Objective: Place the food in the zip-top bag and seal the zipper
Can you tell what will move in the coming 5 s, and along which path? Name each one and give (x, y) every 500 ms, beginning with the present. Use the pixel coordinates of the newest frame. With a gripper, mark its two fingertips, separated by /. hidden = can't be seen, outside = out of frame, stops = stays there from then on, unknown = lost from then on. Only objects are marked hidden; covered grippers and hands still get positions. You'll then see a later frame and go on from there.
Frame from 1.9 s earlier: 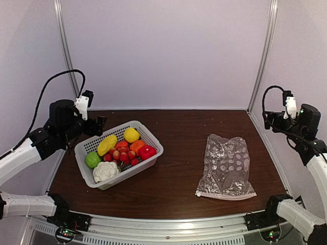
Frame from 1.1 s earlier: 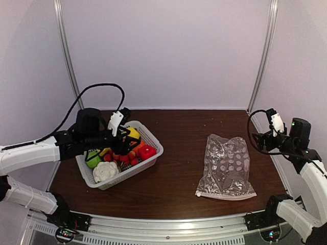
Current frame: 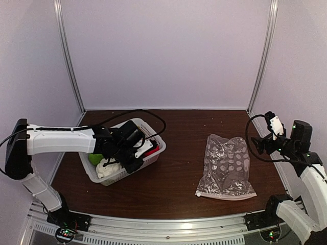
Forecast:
white plastic basket: (122, 152) (157, 137) (171, 129) stops
clear zip-top bag: (226, 168) (226, 168) (226, 168) (226, 168) (226, 168) (226, 168) (226, 168) (227, 167) (227, 166) (227, 163) (227, 161)
yellow mango: (110, 142) (149, 125) (165, 118) stops
red bell pepper: (151, 150) (182, 139) (194, 134) stops
robot's left gripper: (139, 163)/(141, 166) (172, 146)/(173, 149) (177, 129)/(179, 141) (174, 111)/(184, 124) (169, 137)/(179, 146) (179, 147)/(186, 160) (213, 178)/(212, 195) (223, 186)/(221, 199) (224, 188)/(223, 197) (226, 188)/(226, 193) (225, 186)/(225, 187)
robot's right gripper: (251, 138)/(267, 127) (252, 138)/(268, 128) (252, 149)/(265, 134) (259, 183)/(261, 165) (241, 185)/(240, 173) (240, 173)/(240, 169) (253, 150)/(266, 140) (256, 143)/(272, 135) stops

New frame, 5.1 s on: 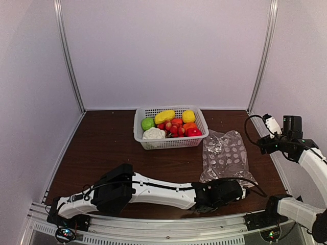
clear zip-top bag: (226, 160) (221, 115) (219, 131) (228, 125) (233, 125) (236, 126) (240, 122) (221, 111) (148, 63) (87, 95) (94, 123)
yellow mango: (165, 116) (165, 116) (165, 116) (165, 116) (165, 116) (165, 116) (165, 116) (165, 116) (165, 116) (165, 116) (174, 115)
robot's left gripper: (225, 185)/(225, 186) (197, 106)/(197, 107) (204, 132)/(205, 132) (234, 121)/(234, 121) (242, 123)/(243, 123) (243, 124)/(243, 125) (219, 120)/(220, 120) (218, 108)/(218, 109) (123, 57)/(124, 57) (74, 94)/(74, 94) (90, 124)/(90, 124)
robot's right gripper: (257, 142)/(273, 135) (269, 103)/(286, 96) (256, 109)/(261, 103) (242, 118)/(249, 114) (246, 112)/(252, 112) (248, 115)/(250, 115) (263, 116)/(263, 116) (256, 110)/(262, 108) (239, 111)/(245, 105) (195, 137)/(198, 128) (185, 139)/(186, 134)

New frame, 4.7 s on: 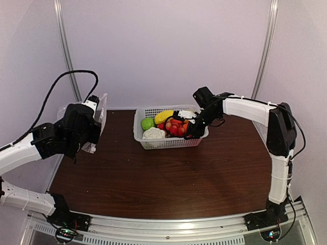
white plastic basket: (171, 128) (179, 125) (203, 136) (216, 145) (217, 148) stops
clear zip-top bag: (84, 121) (103, 124) (116, 126) (141, 132) (157, 139) (158, 141) (158, 141) (158, 141) (158, 141) (159, 139) (160, 137)
yellow mango: (165, 116) (182, 114) (207, 124) (218, 134) (218, 136) (218, 136) (218, 136) (218, 136) (219, 132) (217, 119) (195, 128)
yellow apple: (188, 116) hidden hidden (243, 145) stops
red bell pepper: (194, 133) (201, 133) (224, 149) (237, 162) (239, 165) stops
robot's left gripper: (93, 121)/(93, 122) (95, 123)/(95, 123) (111, 126)/(112, 127) (145, 128)/(146, 129) (154, 139)/(154, 139) (156, 140)/(156, 140) (155, 140)/(156, 140) (155, 140)/(156, 140) (155, 140)/(156, 141) (157, 138)/(157, 138) (168, 135)/(168, 135)
robot's right gripper: (185, 138)/(188, 131) (185, 138)/(186, 136) (217, 148)/(218, 146) (232, 155)/(234, 147) (237, 124)/(243, 119) (217, 142)/(224, 134) (218, 136)/(225, 128) (214, 138)/(220, 130) (217, 141)/(222, 134) (221, 120)/(227, 112) (182, 138)/(185, 130)

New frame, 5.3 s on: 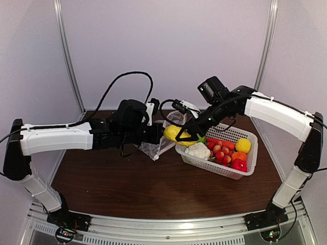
clear zip-top bag: (160, 136) (158, 143) (162, 155) (163, 142) (161, 142) (162, 142) (167, 135) (167, 128) (162, 126) (168, 133) (169, 136)
yellow mango: (180, 136) (181, 128) (185, 142) (182, 139) (180, 141) (180, 143) (174, 139) (163, 141) (153, 148) stops
robot's left gripper: (166, 131)/(166, 131) (177, 131)/(177, 131) (182, 138)/(182, 138) (174, 130)/(174, 130) (169, 133)/(169, 133) (172, 132)/(172, 132) (165, 122)/(166, 122) (158, 117)/(159, 117) (160, 115)/(161, 115) (167, 126)/(167, 126) (167, 128)/(168, 129)
robot's right gripper: (178, 140)/(183, 134) (178, 131)/(186, 128) (171, 132)/(184, 133) (181, 119)/(192, 119) (189, 128)/(198, 125) (182, 130)/(185, 129) (188, 120)/(188, 120) (188, 121)/(194, 117) (224, 125)/(231, 120) (239, 141)/(249, 133) (237, 148)/(248, 139)

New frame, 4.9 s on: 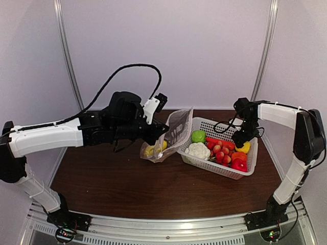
clear zip-top bag: (169, 136) (169, 136) (170, 138) (172, 140) (172, 140) (172, 140) (171, 139) (168, 126) (169, 131) (171, 134) (170, 136)
yellow mango: (155, 149) (155, 149) (153, 149) (155, 149) (161, 156) (162, 161) (162, 161) (165, 154) (165, 150) (166, 147) (165, 150)
yellow apple: (243, 146) (242, 145) (240, 119) (207, 115) (189, 119) (182, 125) (165, 141) (159, 139) (164, 135) (172, 136) (171, 138)
robot's left gripper: (167, 128)/(168, 128) (168, 129)/(168, 129) (171, 131)/(171, 131) (180, 130)/(180, 130) (177, 123)/(178, 123) (178, 120)/(179, 120) (177, 120)/(177, 120) (164, 108)/(164, 108) (163, 122)/(163, 122) (166, 129)/(166, 129) (165, 127)/(165, 127)
robot's right gripper: (238, 147)/(248, 139) (237, 148)/(247, 141) (236, 120)/(246, 114) (203, 113)/(206, 106) (190, 121)/(193, 112) (182, 122)/(187, 113) (182, 125)/(190, 112) (217, 109)/(224, 97) (220, 130)/(229, 123) (221, 142)/(230, 135) (231, 157)/(240, 147)

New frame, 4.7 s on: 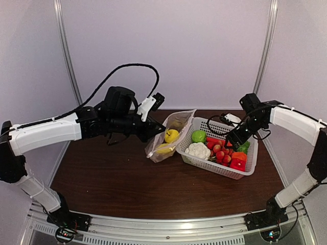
clear zip-top bag: (171, 135) (169, 137) (168, 138) (168, 138) (168, 138) (168, 139) (168, 139) (166, 138) (157, 131) (153, 131) (156, 138)
yellow mango: (166, 148) (165, 151) (165, 153) (165, 153) (164, 154) (164, 155) (163, 156) (161, 157) (156, 158) (149, 159) (145, 160)
yellow apple: (172, 136) (170, 139) (169, 140) (169, 141) (169, 142) (169, 142) (169, 142) (166, 143) (163, 139) (156, 138) (149, 141)
red bell pepper: (238, 165) (238, 165) (238, 165) (238, 161) (233, 139) (203, 119) (182, 121) (173, 133) (159, 142) (148, 146) (143, 150)
robot's left gripper: (164, 129)/(165, 129) (165, 127)/(165, 128) (165, 128)/(165, 128) (165, 127)/(165, 127) (165, 128)/(165, 128) (167, 126)/(167, 126) (166, 126)/(166, 126) (166, 126)/(166, 126) (162, 124)/(162, 124) (160, 119)/(161, 119) (164, 126)/(164, 126)
robot's right gripper: (225, 147)/(234, 139) (232, 162)/(242, 151) (233, 168)/(243, 158) (235, 169)/(243, 160) (231, 143)/(238, 134) (204, 116)/(205, 105) (182, 125)/(185, 116) (177, 128)/(184, 116) (186, 122)/(192, 106) (219, 125)/(226, 113) (208, 134)/(218, 124)

